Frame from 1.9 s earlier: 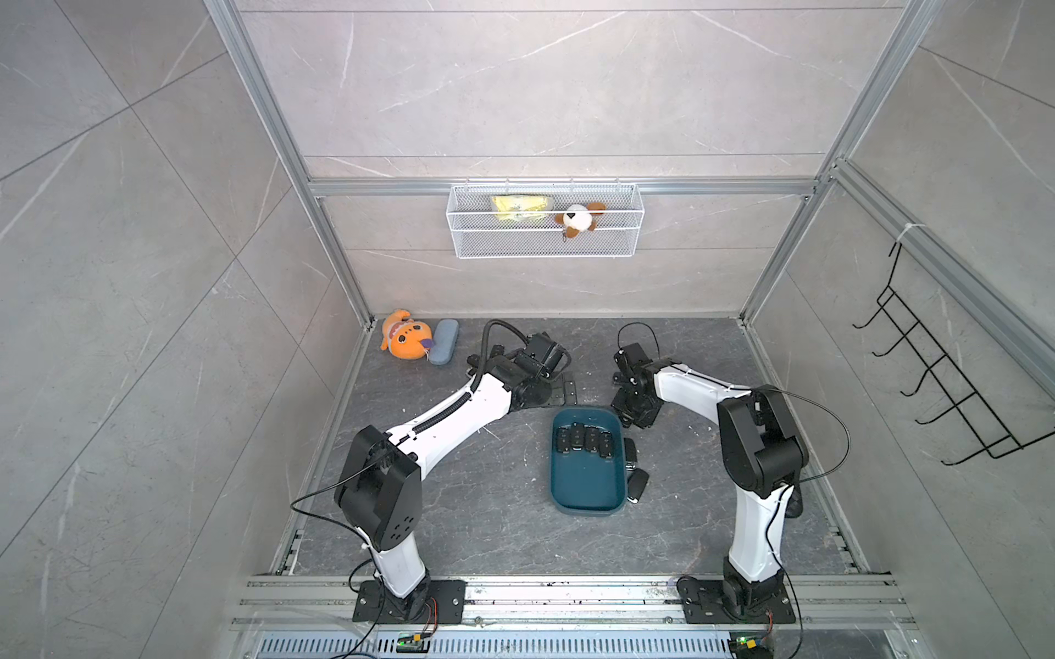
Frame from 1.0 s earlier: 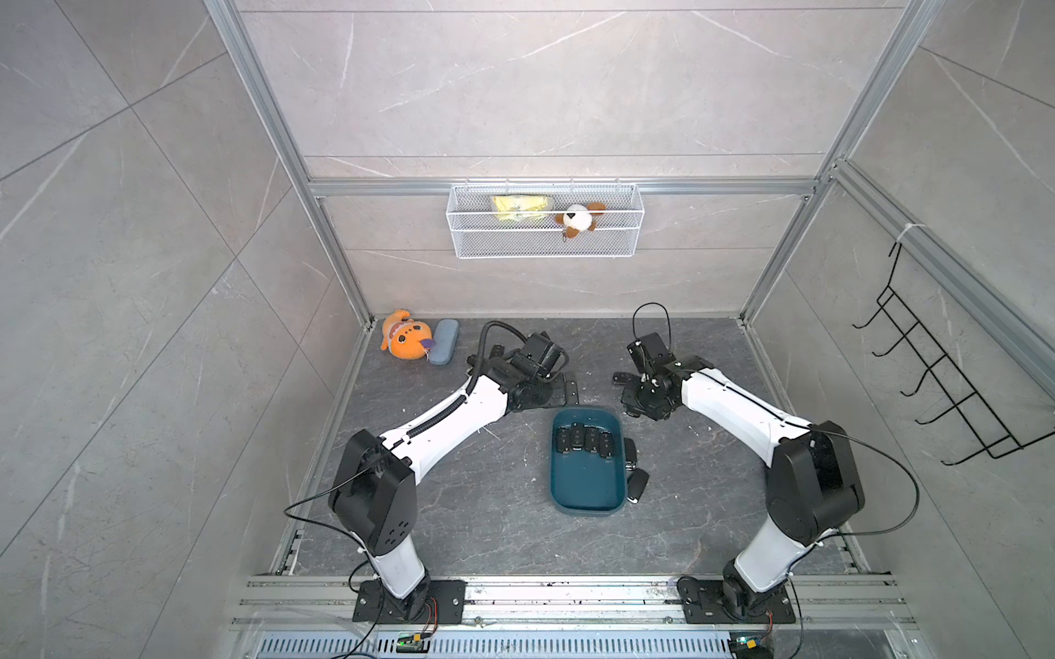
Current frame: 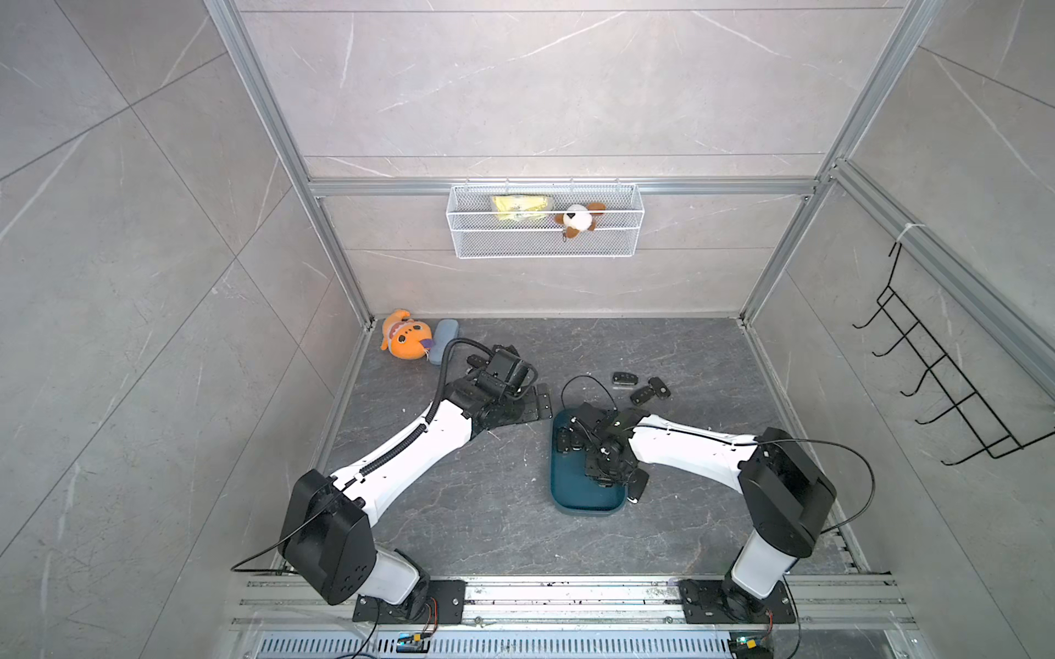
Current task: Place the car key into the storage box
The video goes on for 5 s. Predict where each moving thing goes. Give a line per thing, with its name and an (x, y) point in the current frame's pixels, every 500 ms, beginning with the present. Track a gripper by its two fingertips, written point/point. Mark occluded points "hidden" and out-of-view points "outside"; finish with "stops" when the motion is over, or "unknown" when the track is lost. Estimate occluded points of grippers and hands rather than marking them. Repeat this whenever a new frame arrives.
robot's left gripper: (508, 412)/(549, 404) (508, 411)/(548, 402) (507, 411)/(548, 402) (508, 411)/(548, 402) (508, 412)/(548, 403) (507, 412)/(547, 403) (505, 411)/(545, 402) (482, 404)/(523, 391) (475, 403)/(515, 389) (482, 369)/(514, 363) (484, 352)/(508, 350)
robot's right gripper: (599, 474)/(613, 476) (598, 472)/(612, 475) (600, 468)/(614, 470) (600, 467)/(618, 470) (605, 462)/(622, 464) (599, 465)/(617, 466) (591, 474)/(601, 474) (598, 474)/(610, 474) (579, 452)/(604, 453) (563, 422)/(603, 423) (568, 410)/(607, 413)

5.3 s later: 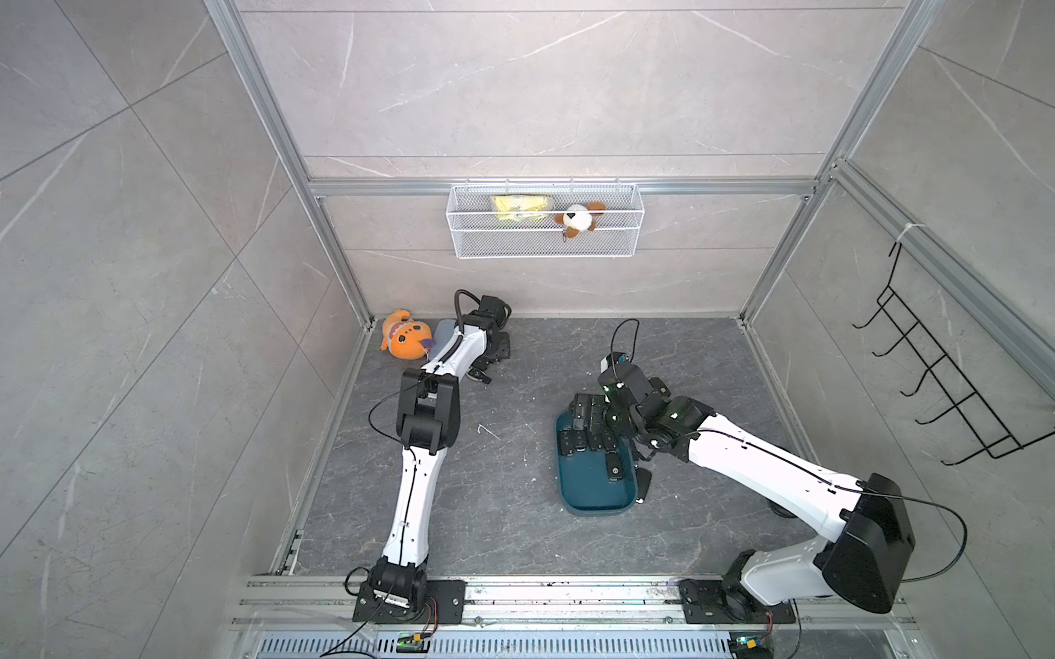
black car key: (498, 351) (498, 351) (503, 363) (507, 374) (538, 402) (587, 440) (602, 457) stops
robot's left gripper: (482, 353)/(504, 352) (489, 353)/(504, 353) (493, 357)/(504, 357) (494, 369)/(506, 366) (530, 406)/(543, 403) (571, 440)/(586, 439) (582, 456)/(596, 455) (593, 458)/(607, 457) stops
robot's right gripper: (570, 408)/(610, 411) (573, 406)/(613, 410) (575, 412)/(615, 416) (582, 423)/(621, 427) (594, 432)/(633, 437) (615, 445)/(654, 451) (631, 460)/(670, 468) (639, 466)/(680, 474) stops

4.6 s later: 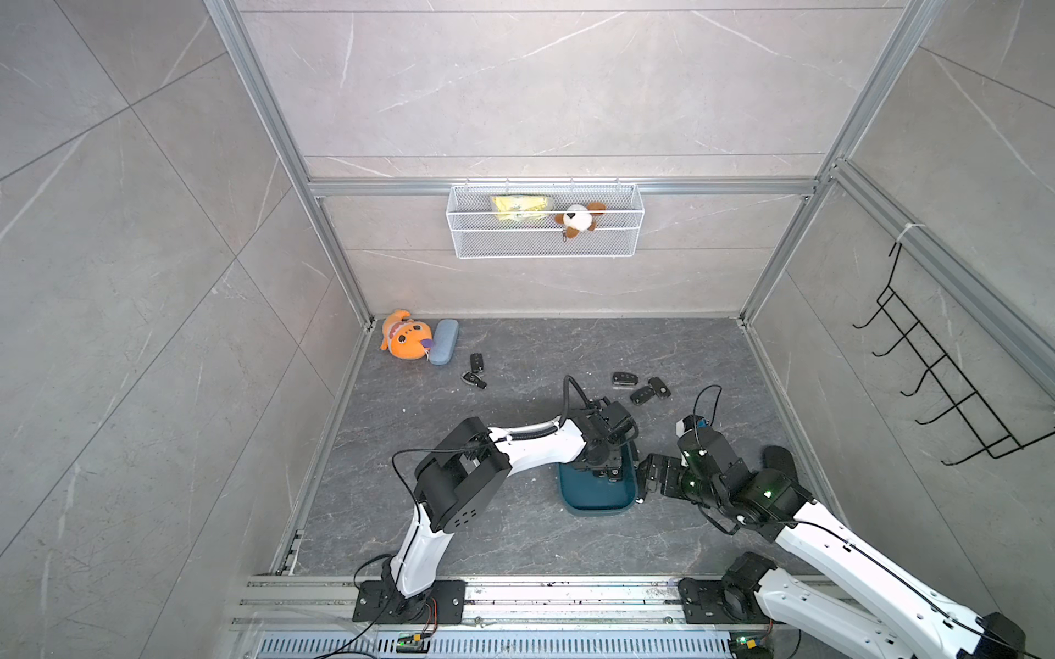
black car key: (476, 362) (476, 362) (476, 362) hidden hidden hidden (476, 362) (477, 364) (489, 371) (516, 384) (563, 437)
robot's left gripper: (593, 461)/(612, 459) (591, 462)/(609, 460) (590, 457)/(616, 455) (561, 422)/(602, 418) (496, 387)/(535, 379) (469, 361)/(498, 355) (466, 363)/(490, 358) (474, 362)/(487, 360) (479, 367)/(491, 364) (511, 380)/(524, 377) (550, 422)/(565, 420)
robot's right gripper: (640, 468)/(680, 477) (640, 468)/(680, 477) (639, 469)/(680, 477) (623, 451)/(660, 458) (603, 435)/(637, 441) (593, 424)/(627, 430) (591, 418)/(626, 425) (593, 417)/(628, 424) (592, 418)/(627, 425) (601, 429)/(635, 435) (613, 448)/(647, 453)

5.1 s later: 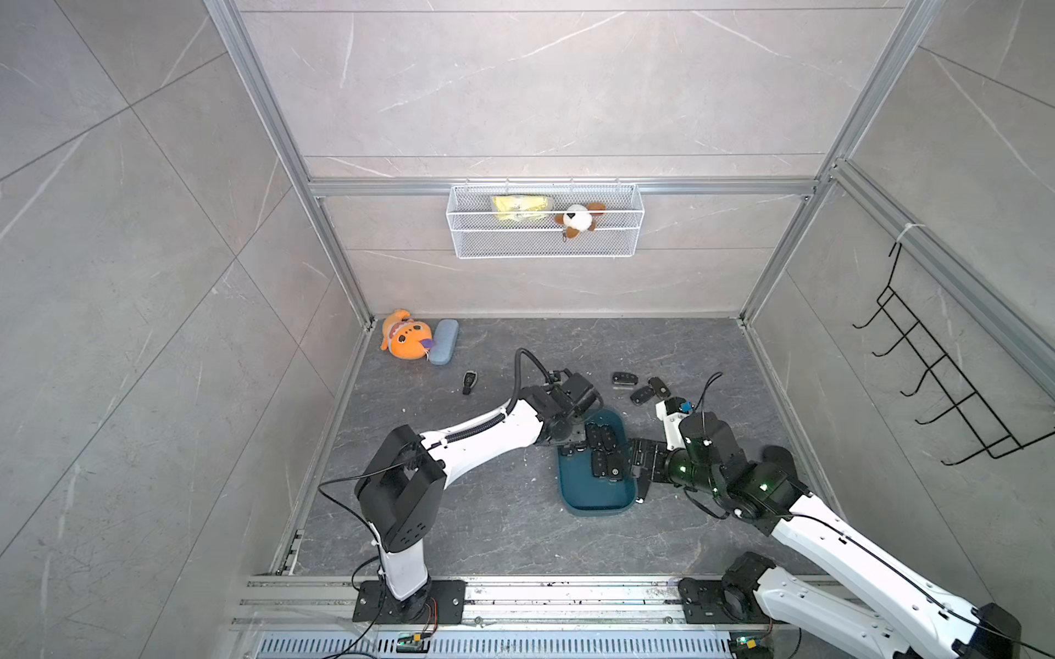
black car key: (572, 448) (580, 460) stops
robot's left gripper: (555, 432)/(570, 430) (572, 455)/(587, 453) (577, 460)/(591, 459) (576, 460)/(595, 459) (577, 460)/(596, 458) (568, 444)/(596, 439) (536, 420)/(577, 412) (522, 407)/(564, 400) (516, 402)/(557, 394) stops
robot's right gripper: (615, 451)/(649, 456) (622, 462)/(656, 466) (625, 464)/(660, 469) (625, 464)/(660, 469) (625, 465)/(660, 469) (623, 451)/(661, 457) (625, 419)/(665, 429) (631, 404)/(664, 419) (625, 392)/(654, 407) (629, 391)/(651, 403) (637, 396)/(649, 401)

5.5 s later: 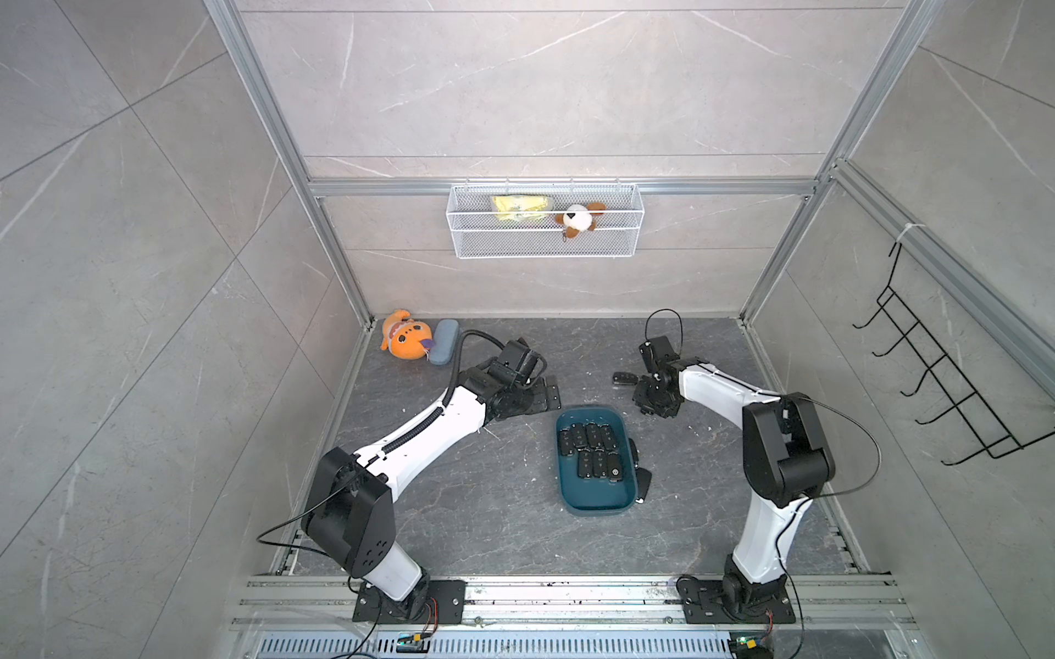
black car key: (643, 395) (617, 418) (586, 452) (571, 468) (569, 470) (569, 470) (569, 470) (569, 470) (567, 469) (558, 466) (552, 465)
robot's left gripper: (518, 405)/(557, 397) (513, 417)/(552, 406) (505, 429)/(544, 416) (502, 432)/(541, 419) (503, 432)/(542, 419) (503, 432)/(543, 419) (517, 423)/(555, 411) (532, 415)/(570, 405) stops
robot's right gripper: (642, 403)/(654, 409) (609, 414)/(622, 417) (572, 459)/(585, 459) (563, 470)/(578, 470) (560, 467)/(577, 467) (563, 461)/(588, 460) (581, 437)/(623, 436) (621, 437)/(663, 443) (634, 452)/(676, 462) (622, 455)/(661, 463) (618, 454)/(648, 457)

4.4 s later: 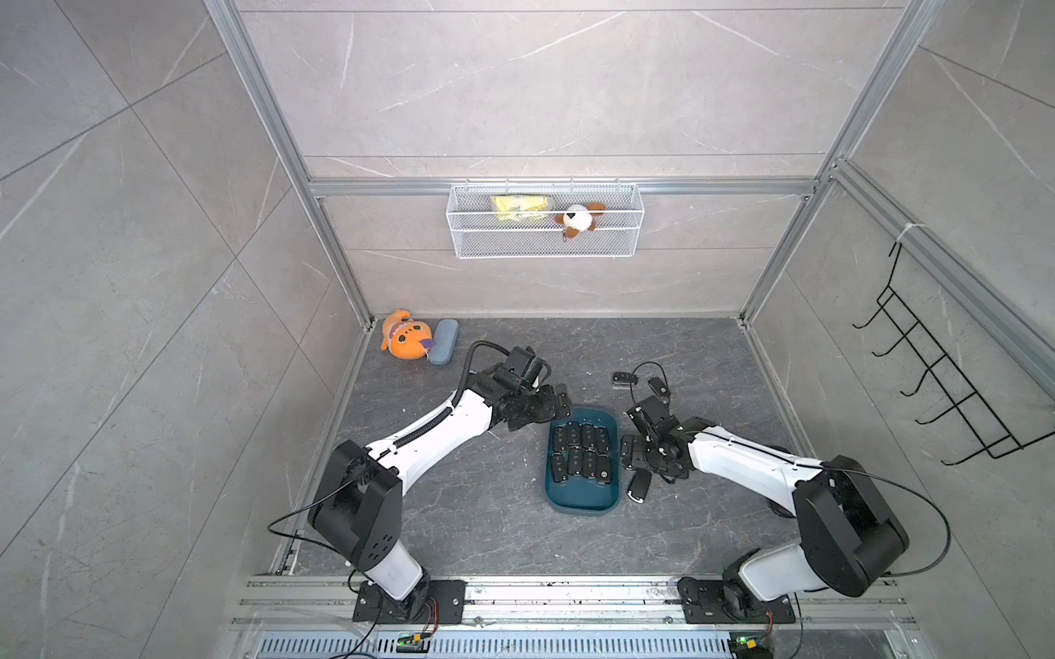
black car key: (630, 450) (628, 450) (626, 451) (630, 448) (632, 446) (632, 445) (612, 466) (601, 484) stops
robot's left gripper: (535, 418)/(572, 408) (534, 418)/(572, 408) (521, 446)/(559, 437) (531, 467)/(571, 460) (549, 466)/(589, 462) (554, 457)/(594, 452) (522, 429)/(561, 419) stops
robot's right gripper: (625, 457)/(666, 465) (619, 455)/(651, 459) (621, 453)/(640, 455) (624, 452)/(640, 453) (632, 444)/(649, 446) (624, 443)/(641, 445) (598, 469)/(615, 471) (590, 485)/(607, 486) (591, 486)/(608, 488) (589, 482)/(613, 483) (586, 457)/(620, 460)

